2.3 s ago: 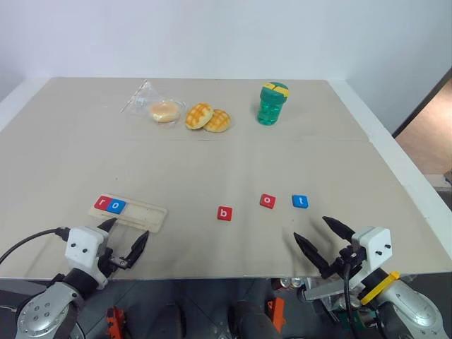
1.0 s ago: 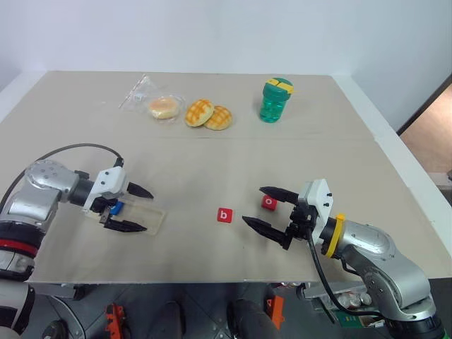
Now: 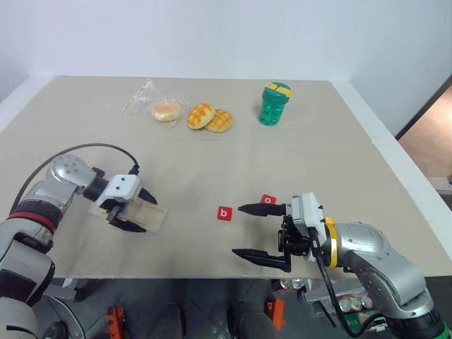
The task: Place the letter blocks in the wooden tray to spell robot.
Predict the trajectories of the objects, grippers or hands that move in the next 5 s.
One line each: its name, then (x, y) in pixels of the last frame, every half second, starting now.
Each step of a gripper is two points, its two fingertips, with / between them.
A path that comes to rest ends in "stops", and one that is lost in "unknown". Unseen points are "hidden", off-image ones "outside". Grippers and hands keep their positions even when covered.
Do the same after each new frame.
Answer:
wooden tray: (128, 213) (150, 208) (176, 204) (199, 201) (210, 201) (208, 202) (206, 203) (203, 201) (199, 200) stops
red letter r block: hidden (125, 200) (150, 197) (173, 196) (184, 196) (182, 197) (179, 198) (178, 198) (174, 198) stops
blue letter o block: (116, 206) (138, 203) (163, 199) (186, 197) (197, 197) (195, 198) (194, 199) (191, 198) (188, 197) stops
red letter b block: (225, 213) (229, 213) (233, 212) (242, 212) (252, 213) (251, 213) (249, 213) (246, 210) (240, 207) (222, 195) (203, 189)
blue letter t block: (300, 201) hidden hidden (312, 205) (311, 204) (310, 204) (309, 203) (306, 202) (303, 201) (301, 200) hidden
left gripper: (157, 203)/(147, 231) (177, 200)/(171, 225) (200, 194)/(198, 219) (221, 190)/(222, 215) (230, 188)/(232, 213) (216, 187)/(220, 214) (203, 186)/(208, 215) (197, 198)/(213, 227) (188, 202)/(208, 228) (173, 198)/(198, 220) (166, 195)/(194, 213)
right gripper: (237, 208)/(232, 250) (236, 206)/(232, 247) (235, 203)/(230, 242) (234, 200)/(229, 238) (236, 197)/(229, 234) (245, 196)/(235, 228) (254, 194)/(242, 222) (250, 201)/(242, 218) (245, 201)/(238, 214) (226, 189)/(221, 202) (205, 182)/(203, 196)

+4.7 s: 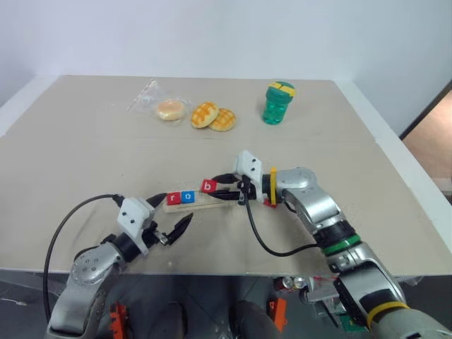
red letter b block: (208, 186) (199, 191) (198, 196) (197, 197) (196, 198) (195, 201) stops
red letter o block: (270, 201) (268, 201) (268, 201) (268, 201) (268, 201) (268, 201) (268, 201) (271, 201) (266, 203) (263, 204) (246, 196)
left gripper: (167, 193)/(194, 213) (165, 197)/(194, 214) (165, 195)/(193, 210) (163, 196)/(192, 212) (169, 201)/(196, 219) (174, 205)/(199, 225) (174, 206)/(198, 227) (191, 218)/(206, 250) (195, 215)/(209, 248) (197, 214)/(211, 247) (191, 205)/(208, 234)
right gripper: (211, 179)/(208, 194) (201, 184)/(200, 198) (199, 188)/(199, 202) (197, 190)/(197, 204) (196, 191)/(196, 205) (196, 194)/(194, 210) (201, 187)/(196, 213) (257, 157)/(241, 176) (267, 176)/(253, 192) (264, 189)/(253, 203) (249, 190)/(241, 202)

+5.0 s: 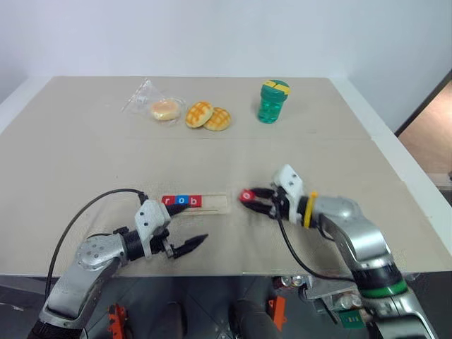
red letter o block: (246, 196) (230, 198) (213, 200) (209, 201) (208, 201) (208, 202) (209, 201) (209, 199) (210, 198) stops
left gripper: (191, 205)/(208, 234) (186, 204)/(205, 231) (182, 203)/(203, 229) (180, 203)/(202, 227) (179, 202)/(202, 227) (179, 202)/(201, 226) (181, 202)/(203, 226) (183, 202)/(204, 228) (184, 206)/(203, 232) (182, 209)/(201, 234) (181, 210)/(200, 235)
right gripper: (249, 190)/(241, 202) (230, 192)/(225, 205) (211, 193)/(209, 207) (207, 194)/(205, 208) (207, 194)/(205, 208) (206, 195)/(204, 209) (210, 199)/(207, 215) (218, 204)/(216, 214) (215, 206)/(213, 211) (210, 204)/(208, 208) (207, 200)/(205, 204)

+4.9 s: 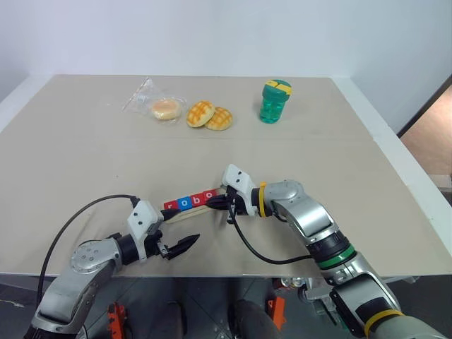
blue letter t block: hidden hidden hidden (307, 203) (303, 201) (300, 201) (288, 202) (259, 197) (247, 200) stops
left gripper: (181, 210)/(200, 234) (181, 210)/(201, 235) (181, 210)/(201, 235) (187, 208)/(207, 237) (196, 201)/(215, 229) (203, 197)/(221, 227) (200, 202)/(218, 231) (198, 206)/(216, 236) (196, 206)/(215, 235) (190, 203)/(209, 230) (184, 200)/(204, 225)
right gripper: (207, 201)/(205, 204) (208, 198)/(206, 201) (213, 191)/(211, 195) (272, 150)/(261, 162) (313, 185)/(283, 180) (311, 198)/(282, 196) (296, 196)/(277, 198) (267, 190)/(251, 195) (262, 189)/(236, 193) (241, 166)/(222, 175) (216, 148)/(207, 162)

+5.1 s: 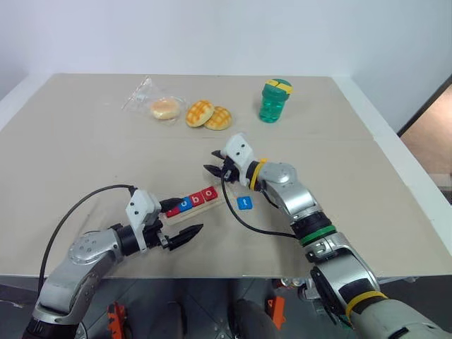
red letter r block: (172, 209) (172, 209) (172, 209) (170, 201) (168, 191) stops
blue letter o block: (185, 203) (185, 203) (185, 203) (183, 198) (181, 191) stops
left gripper: (184, 199)/(204, 224) (179, 186)/(201, 207) (175, 188)/(198, 208) (176, 188)/(199, 209) (176, 189)/(200, 210) (181, 191)/(203, 214) (186, 194)/(207, 218) (191, 197)/(211, 222) (190, 201)/(210, 225) (194, 201)/(212, 228) (196, 202)/(213, 230)
right gripper: (211, 153)/(203, 166) (206, 157)/(201, 167) (210, 162)/(207, 172) (211, 166)/(208, 177) (211, 172)/(210, 184) (222, 176)/(220, 192) (233, 181)/(232, 204) (245, 187)/(244, 216) (240, 194)/(241, 223) (241, 197)/(238, 220) (243, 197)/(238, 209)

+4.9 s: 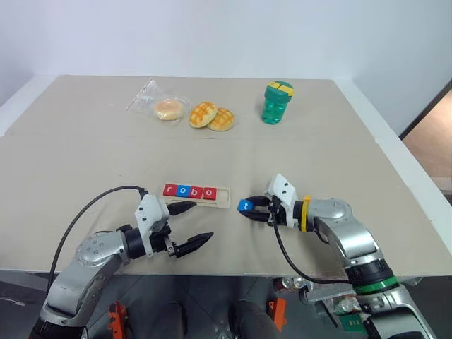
wooden tray: (194, 196) (194, 196) (194, 196) (193, 195) (193, 195) (192, 194) (200, 199) stops
red letter r block: (168, 191) (168, 191) (168, 191) (168, 190) (167, 189) (167, 190) (175, 204) (178, 208) stops
blue letter o block: (181, 191) (181, 191) (181, 191) (181, 191) (181, 191) (180, 191) (188, 199) stops
blue letter t block: (246, 206) (235, 189) (228, 192) (222, 192) (220, 193) (219, 192) (224, 189) stops
left gripper: (197, 203)/(214, 232) (189, 193)/(209, 218) (183, 191)/(206, 212) (182, 192)/(206, 213) (183, 194)/(206, 215) (184, 195)/(207, 216) (185, 196)/(208, 217) (185, 197)/(207, 219) (186, 197)/(208, 219) (187, 199)/(209, 222) (188, 202)/(210, 224)
right gripper: (244, 200)/(239, 211) (234, 182)/(230, 195) (226, 185)/(223, 198) (220, 186)/(217, 199) (217, 186)/(214, 200) (216, 186)/(213, 200) (216, 181)/(211, 204) (219, 175)/(213, 196) (232, 178)/(225, 190) (235, 196)/(233, 198) (229, 194)/(227, 196)

